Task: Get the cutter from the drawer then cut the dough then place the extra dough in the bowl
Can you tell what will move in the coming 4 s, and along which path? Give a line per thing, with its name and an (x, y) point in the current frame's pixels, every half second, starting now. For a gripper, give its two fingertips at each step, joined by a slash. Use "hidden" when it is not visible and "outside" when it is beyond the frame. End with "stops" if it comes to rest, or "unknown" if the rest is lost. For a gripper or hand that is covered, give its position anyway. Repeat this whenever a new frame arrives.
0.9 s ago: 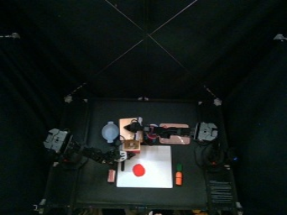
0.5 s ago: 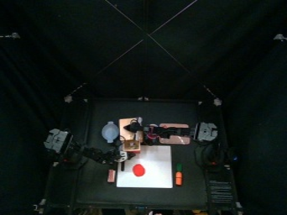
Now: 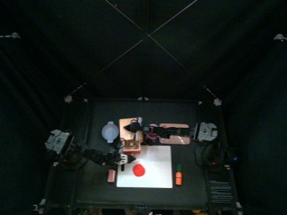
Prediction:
robot's left gripper: (132, 156)/(136, 156) (129, 158)/(134, 159) (122, 145)/(122, 148) (116, 127)/(117, 135) (113, 123)/(114, 132) stops
robot's right gripper: (124, 129)/(124, 129) (124, 129)/(124, 129) (122, 132)/(122, 132) (129, 136)/(129, 136) (133, 149)/(134, 141) (133, 150)/(133, 141) (131, 149)/(131, 140) (130, 149)/(131, 140) (130, 145)/(131, 142)

